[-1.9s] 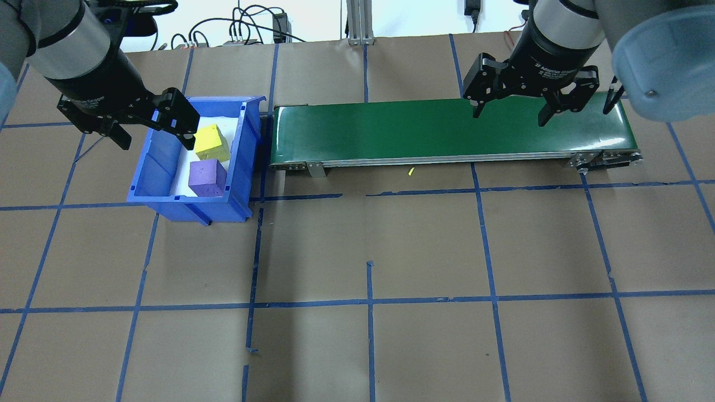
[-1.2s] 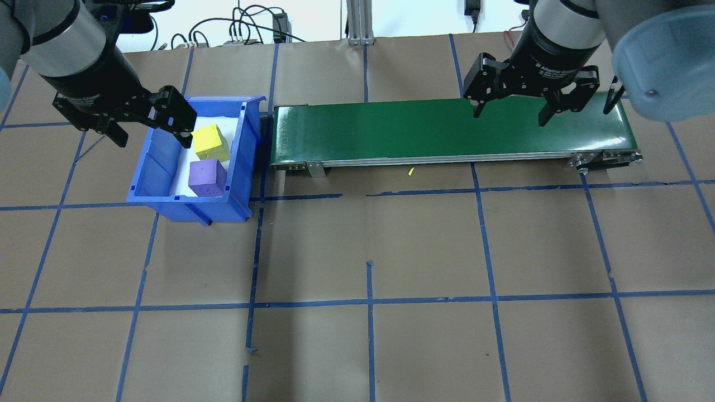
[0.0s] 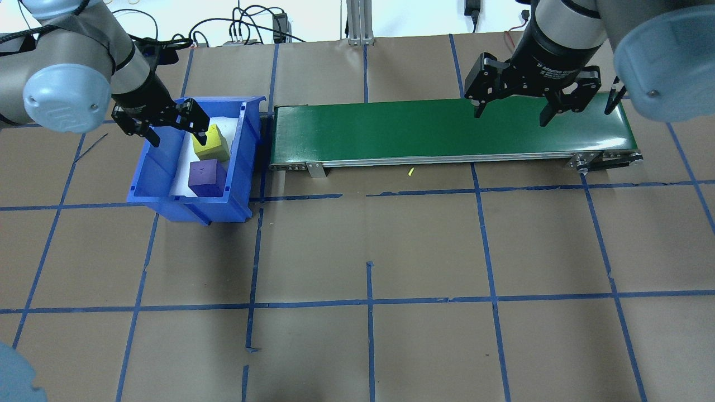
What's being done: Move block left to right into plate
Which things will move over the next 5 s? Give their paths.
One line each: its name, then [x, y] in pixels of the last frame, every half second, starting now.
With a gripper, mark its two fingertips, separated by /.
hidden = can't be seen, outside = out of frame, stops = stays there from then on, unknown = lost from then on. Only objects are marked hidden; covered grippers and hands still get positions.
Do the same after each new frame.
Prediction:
purple cube: [207, 179] [207, 179] [207, 179] [203, 179] [190, 148] [212, 117] [268, 113] [296, 119] [312, 125] [326, 127] [341, 126]
robot's left gripper: [159, 142]/[202, 141] [172, 157]/[213, 156] [189, 174]/[217, 173] [203, 180]/[209, 180] [185, 148]/[192, 148] [212, 118]/[220, 118] [269, 111]/[278, 111] [286, 122]/[312, 123] [287, 122]/[327, 122] [272, 98]/[316, 97] [200, 88]/[244, 80]

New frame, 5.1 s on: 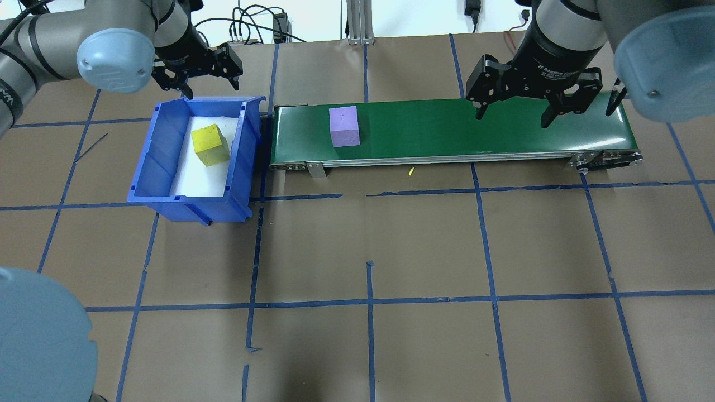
purple cube: [344, 126] [359, 126] [374, 125] [389, 125] [403, 124] [417, 124] [432, 123] [447, 122] [463, 121] [479, 121] [494, 120]
yellow cube: [211, 145] [211, 145] [211, 145] [208, 139] [204, 111] [248, 98] [288, 114] [303, 130] [319, 131] [332, 130] [347, 130]
robot's left gripper: [191, 95]/[234, 86] [174, 124]/[213, 112] [196, 143]/[220, 134] [206, 145]/[217, 141] [195, 110]/[208, 106] [244, 95]/[258, 92] [293, 120]/[308, 119] [287, 128]/[326, 127] [280, 124]/[321, 122] [221, 122]/[271, 117] [163, 130]/[220, 125]

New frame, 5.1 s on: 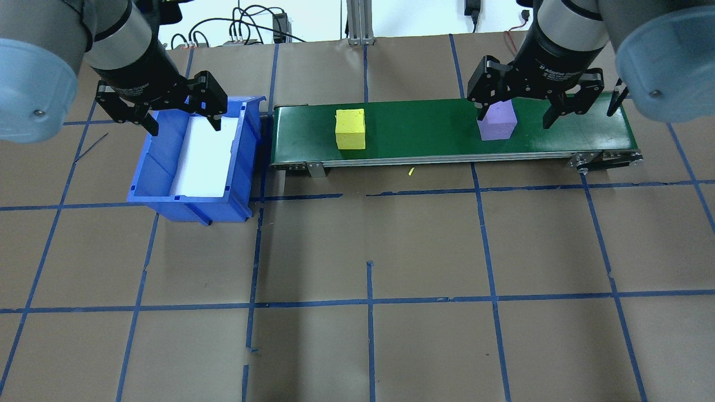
purple cube: [497, 119] [514, 119] [530, 118] [544, 118] [560, 117] [575, 117] [593, 116] [652, 118] hidden hidden hidden
yellow cube: [351, 130] [367, 128] [382, 127] [397, 127] [413, 126] [428, 126] [445, 125] [460, 124] [476, 123] [491, 122] [506, 122]
robot's left gripper: [158, 130]/[216, 126] [152, 134]/[212, 129] [151, 136]/[209, 132] [138, 136]/[195, 131] stops
robot's right gripper: [482, 115]/[543, 124] [496, 112]/[557, 121] [508, 123]/[565, 135] [548, 107]/[601, 114] [563, 99]/[607, 102] [559, 112]/[594, 114] [572, 118]/[584, 119] [644, 120]/[655, 120] outside outside outside

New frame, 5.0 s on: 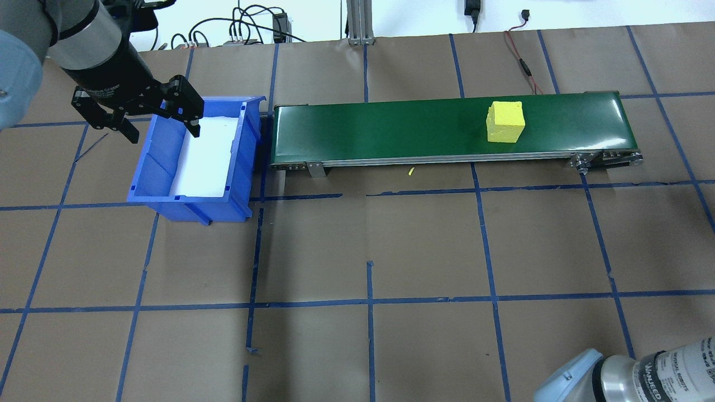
yellow cube: [505, 122] [520, 122] [535, 121] [552, 120] [568, 120] [579, 120] [633, 140] [695, 163] hidden hidden hidden
robot's right gripper: outside outside [650, 108]/[690, 113] [573, 87]/[609, 100] [556, 95]/[589, 111] [563, 115]/[581, 122] [595, 120]/[610, 124] [702, 174]/outside outside outside outside

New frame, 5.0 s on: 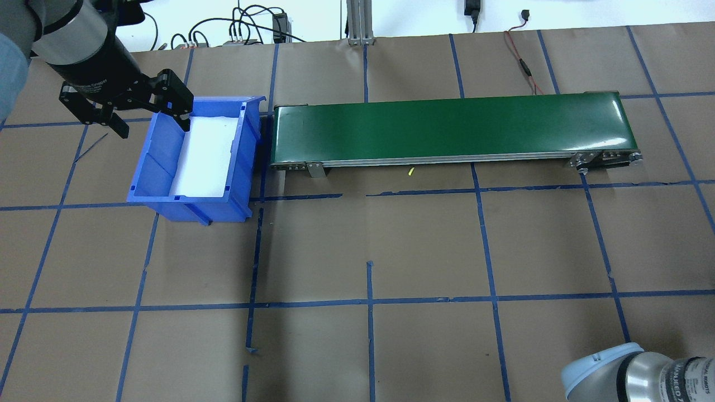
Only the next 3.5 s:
robot's right gripper: outside outside outside outside [688, 148]/outside [530, 128]/[595, 146] [501, 118]/[565, 132] [498, 114]/[562, 122]

